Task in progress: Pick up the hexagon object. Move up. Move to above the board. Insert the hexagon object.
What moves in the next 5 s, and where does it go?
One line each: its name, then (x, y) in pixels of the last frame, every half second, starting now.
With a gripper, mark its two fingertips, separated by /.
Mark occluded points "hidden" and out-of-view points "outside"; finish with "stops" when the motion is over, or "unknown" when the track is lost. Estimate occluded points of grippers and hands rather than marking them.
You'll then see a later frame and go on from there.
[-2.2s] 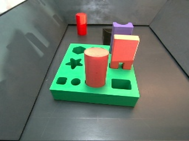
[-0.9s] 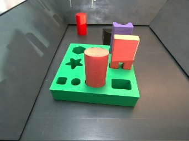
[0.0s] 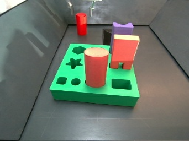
red hexagonal prism: (82, 24) (82, 24) (82, 24) (82, 23) (82, 21) (82, 13) (84, 7) (87, 1) hidden hidden hidden
gripper: (90, 16)/(74, 15) (90, 22)/(75, 20) (86, 22)/(80, 22) (87, 22)/(80, 21) (87, 20)/(81, 19) (86, 11)/(79, 11) (90, 3)/(82, 1) outside outside outside outside

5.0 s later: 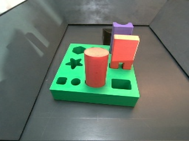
red hexagonal prism: hidden hidden hidden hidden (87, 2) (84, 6) (82, 13) (79, 21) (78, 27) (78, 33) (77, 36)
gripper: outside outside outside outside outside outside (91, 9)/(79, 7) (87, 18)/(76, 17) (85, 25)/(74, 24) (85, 31)/(74, 30) (85, 34)/(74, 33)

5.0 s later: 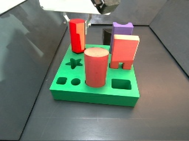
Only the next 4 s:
red hexagonal prism: (77, 36) (77, 37) (77, 37) (77, 37) (77, 37) (78, 37) (78, 38) (78, 41) (78, 45)
gripper: (85, 34)/(74, 33) (84, 35)/(74, 34) (84, 35)/(74, 34) (84, 35)/(73, 35) (84, 35)/(73, 35) (85, 35)/(74, 35) (85, 35)/(74, 34) (85, 39)/(74, 39) (84, 47)/(75, 46)

